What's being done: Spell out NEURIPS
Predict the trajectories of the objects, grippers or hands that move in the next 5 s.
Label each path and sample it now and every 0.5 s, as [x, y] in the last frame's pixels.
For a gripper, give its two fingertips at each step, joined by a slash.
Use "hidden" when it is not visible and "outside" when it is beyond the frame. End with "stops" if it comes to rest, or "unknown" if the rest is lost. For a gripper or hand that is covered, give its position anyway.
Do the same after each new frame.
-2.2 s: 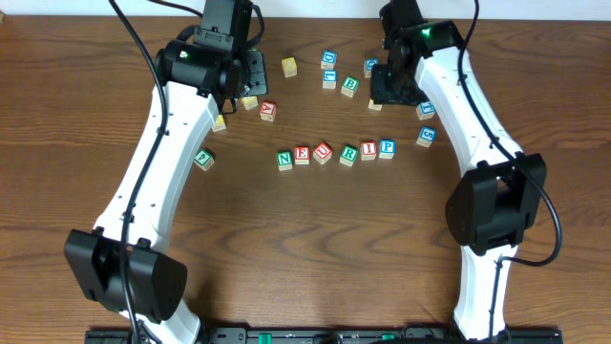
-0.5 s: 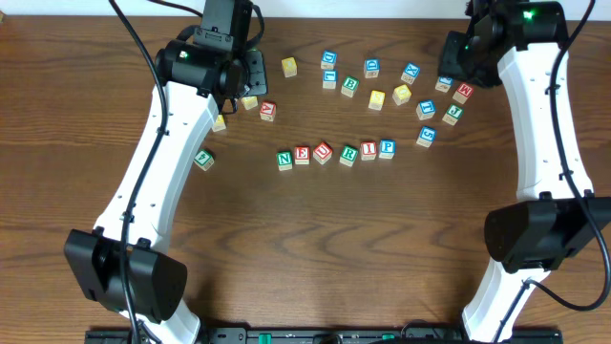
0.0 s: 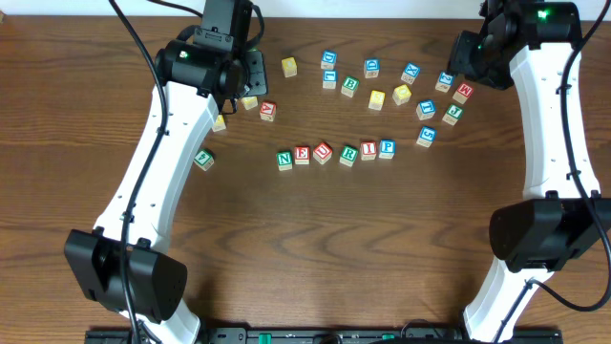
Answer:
robot's right gripper: [452, 67]/[480, 76] [450, 66]/[486, 77] [432, 49]/[466, 58] [385, 49]/[415, 55] [372, 59]/[400, 64] [367, 60]/[394, 65] [368, 63]/[394, 69] [368, 76]/[394, 82] [368, 77]/[394, 84] stops

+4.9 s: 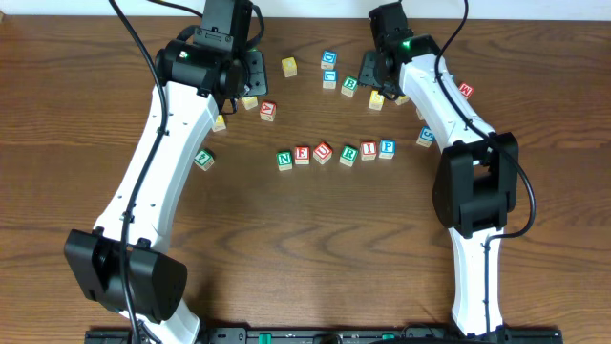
yellow S block: [376, 100] [376, 100] [376, 100] [378, 106] hidden [402, 137] [403, 137] [408, 145] [409, 150] stops
robot's right gripper: [368, 76]/[391, 83] [369, 92]/[388, 97] [374, 95]/[384, 98] [376, 105]/[387, 107] [392, 131]/[403, 132] [396, 143]/[407, 143] [400, 149]/[411, 148] [404, 153]/[415, 153] [401, 160]/[418, 158] [403, 144]/[424, 142] [427, 129]/[433, 129]

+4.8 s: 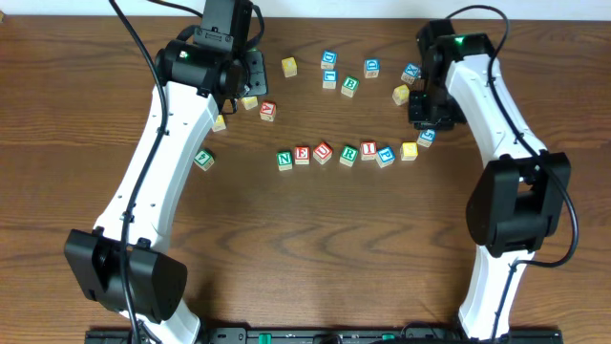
blue P block: [385, 157] [385, 157] [385, 157] [385, 157] [385, 157] [385, 157] hidden hidden hidden hidden [394, 140]
blue 5 block: [426, 137] [426, 137] hidden hidden [442, 121] hidden hidden hidden hidden hidden hidden
robot's right gripper: [426, 129]/[434, 129] [425, 138]/[425, 138] [420, 144]/[420, 144] [438, 134]/[439, 134] [424, 125]/[424, 125] [384, 143]/[384, 143] [376, 165]/[376, 165] [385, 164]/[385, 164] [391, 164]/[391, 164] [397, 160]/[397, 160] [395, 146]/[395, 146]

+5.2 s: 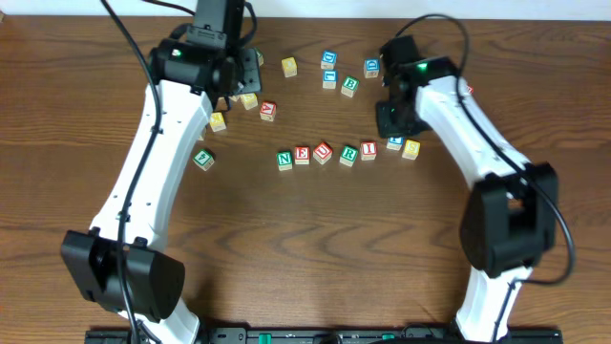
red I block: [368, 150] [368, 150] [368, 150] [368, 150] [363, 151] [362, 151] [357, 150] stops
robot's left gripper: [225, 73]/[253, 70] [222, 94]/[246, 90] [236, 128]/[250, 125] [250, 144]/[252, 144] [257, 158]/[258, 158] [262, 161]/[264, 161] [266, 162]/[268, 161] [277, 160]/[279, 159] [277, 162]/[278, 161] [277, 172]/[278, 171] [288, 171]/[290, 171]
robot's right gripper: [398, 130]/[398, 130] [390, 122]/[391, 122] [378, 132]/[378, 132] [377, 142]/[377, 142] [378, 152]/[378, 152] [378, 153]/[379, 153] [369, 156]/[370, 156] stops

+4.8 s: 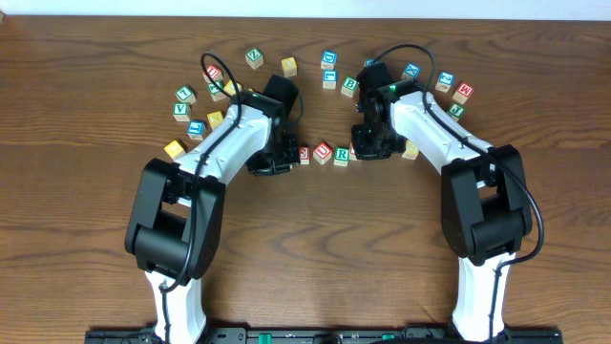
red U block: [323, 153] [323, 153] [322, 153] [321, 153] [321, 153] [321, 153] [320, 154] [319, 156] [314, 158] [309, 160] [307, 160]
robot's left gripper: [285, 173]/[287, 172] [291, 165]/[292, 165] [290, 165]/[292, 165] [274, 160]/[276, 160] [246, 136]/[248, 136] [201, 114]/[202, 113] stops
robot's right gripper: [367, 157]/[368, 157] [366, 157]/[367, 157] [362, 158]/[364, 158] [364, 160]/[366, 160] [357, 127]/[358, 127] [326, 128]/[326, 128] [327, 139]/[327, 139] [329, 152]/[329, 152] [325, 160]/[325, 160] [320, 159]/[320, 159] [317, 162]/[317, 162]

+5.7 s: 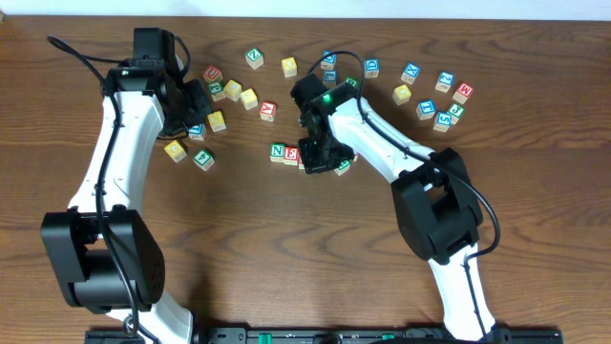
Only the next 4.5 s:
red U block: [305, 160] hidden hidden hidden [305, 147] [305, 147] [305, 147] [305, 150] stops
robot's right gripper: [319, 171]/[319, 171] [308, 170]/[308, 170] [304, 166]/[304, 166] [309, 155]/[309, 155] [313, 140]/[313, 140] [303, 123]/[303, 123] [302, 129]/[302, 129] [302, 136]/[302, 136] stops

